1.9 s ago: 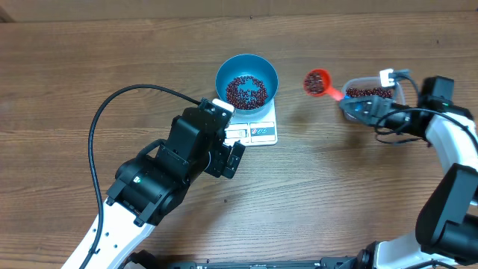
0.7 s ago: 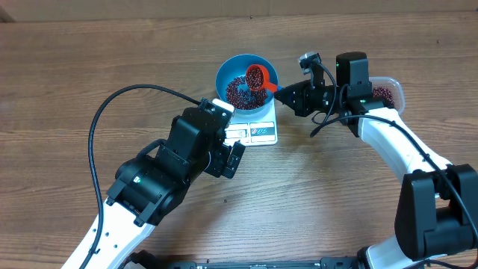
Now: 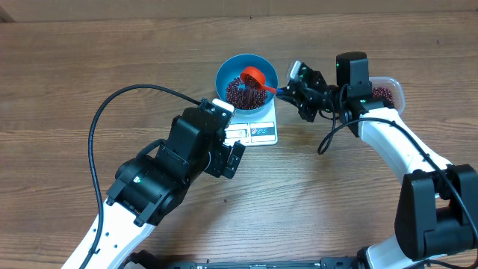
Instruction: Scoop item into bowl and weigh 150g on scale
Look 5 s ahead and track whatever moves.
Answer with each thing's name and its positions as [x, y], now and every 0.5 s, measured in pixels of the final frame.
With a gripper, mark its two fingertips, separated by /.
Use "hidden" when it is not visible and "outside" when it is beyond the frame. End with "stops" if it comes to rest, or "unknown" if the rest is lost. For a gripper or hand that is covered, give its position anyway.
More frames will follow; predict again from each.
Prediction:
red measuring scoop: [257, 79] [255, 75] [292, 69] [329, 62] [382, 85] [376, 100] [372, 101] [372, 101] [372, 100] [373, 98] [379, 98]
robot's right gripper: [280, 90]/[280, 90] [280, 85]/[280, 85] [285, 81]/[285, 81] [331, 78]/[331, 78] [393, 110]/[393, 110] [375, 118]/[375, 118] [368, 117]/[373, 116] [368, 106]/[377, 106] [370, 106]/[376, 106] [374, 103]/[374, 103] [381, 109]/[381, 109]

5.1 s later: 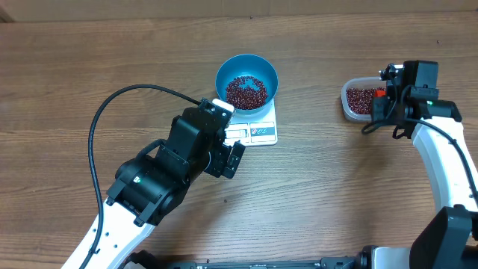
red measuring scoop: [381, 99] hidden [382, 99] [373, 102] [367, 104] [370, 105] [367, 104] [367, 104] [372, 103] [374, 93] [355, 84]
robot's right gripper: [382, 109]/[382, 109] [392, 109]/[392, 109] [385, 113]/[385, 113] [370, 115]/[370, 115] [361, 113]/[361, 113] [374, 113]/[374, 113] [369, 115]/[369, 115] [370, 115]/[370, 115] [381, 115]/[381, 115] [387, 109]/[387, 109] [380, 101]/[380, 101]

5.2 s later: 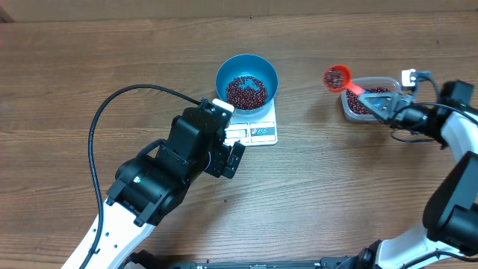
red measuring scoop: [342, 81] [295, 76] [273, 76] [261, 77] [260, 76] [258, 73] [270, 63] [293, 56] [335, 66] [389, 86] [376, 95]
robot's right gripper: [356, 97]/[356, 97] [315, 87]/[315, 87] [283, 88]/[283, 88] [281, 86]/[281, 86] [282, 85]/[282, 85] [282, 81]/[282, 81] [282, 78]/[282, 78] [309, 72]/[309, 72] [356, 82]/[356, 82] [391, 105]/[391, 105] [379, 111]/[379, 111]

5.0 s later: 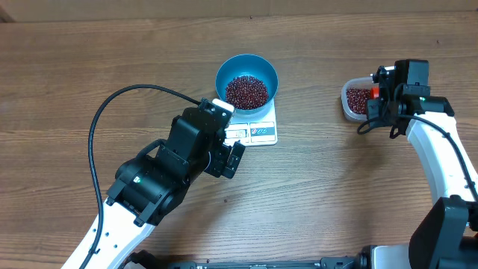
red measuring scoop: [376, 95] [373, 98] [369, 100] [366, 103] [364, 103] [362, 103] [363, 103] [372, 100] [372, 93] [353, 86] [312, 82]
robot's right gripper: [379, 111]/[379, 111] [375, 111]/[375, 111] [367, 112]/[367, 112] [369, 114]/[369, 114] [368, 113]/[368, 113] [364, 114]/[364, 114] [366, 113]/[366, 113] [382, 112]/[382, 112] [384, 108]/[384, 108] [374, 101]/[374, 101] [330, 99]/[330, 99]

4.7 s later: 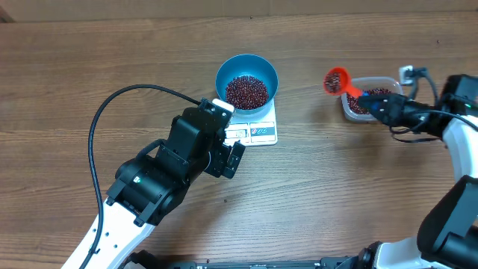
red measuring scoop: [342, 84] [292, 81] [267, 78] [269, 74] [268, 73] [268, 72] [266, 72] [265, 72] [265, 72] [263, 70] [263, 62]
robot's right gripper: [357, 100]/[357, 100] [312, 93]/[312, 93] [290, 89]/[290, 89] [290, 85]/[290, 85] [290, 83]/[290, 83] [287, 85]/[287, 85] [286, 83]/[286, 83] [286, 83]/[286, 83] [286, 82]/[286, 82] [286, 80]/[286, 80] [286, 72]/[286, 72]

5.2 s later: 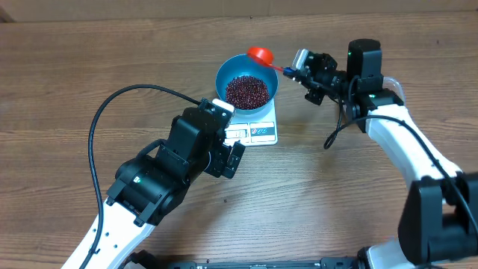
red measuring scoop: [264, 58] [317, 65] [361, 82] [383, 93] [376, 96] [376, 97] [377, 97] [376, 98] [370, 100] [364, 101] [361, 101]
robot's right gripper: [288, 69]/[288, 69] [334, 85]/[334, 85] [390, 103]/[390, 103] [379, 111]/[379, 111] [375, 107]/[379, 106] [375, 103]/[382, 103] [378, 101]/[378, 101] [383, 97]/[383, 97] [371, 100]/[371, 100] [361, 100]/[361, 100] [363, 99]/[363, 99]

